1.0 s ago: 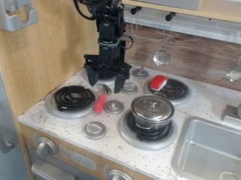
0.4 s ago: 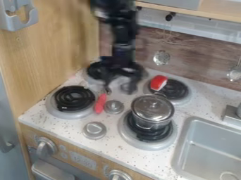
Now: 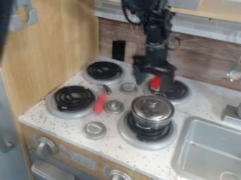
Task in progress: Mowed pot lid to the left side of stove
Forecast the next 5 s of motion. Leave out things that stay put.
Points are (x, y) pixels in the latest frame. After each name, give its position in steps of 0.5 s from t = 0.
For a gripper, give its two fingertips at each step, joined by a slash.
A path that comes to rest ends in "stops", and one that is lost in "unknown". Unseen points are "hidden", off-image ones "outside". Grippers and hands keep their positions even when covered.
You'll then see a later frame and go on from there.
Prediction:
silver pot lid: (153, 107) (152, 108) (152, 108) (152, 109) (143, 103) (117, 91) (83, 95) (77, 97) (73, 98) (72, 97) (70, 97)
black robot gripper: (139, 84)/(164, 91) (142, 90)/(162, 96) (145, 96)/(159, 102) (148, 103)/(156, 107) (141, 98)/(147, 101) (115, 84)/(121, 87) (80, 91)/(86, 94) (75, 93)/(81, 96) (73, 91)/(82, 95) (77, 83)/(92, 90) (81, 75)/(102, 85)

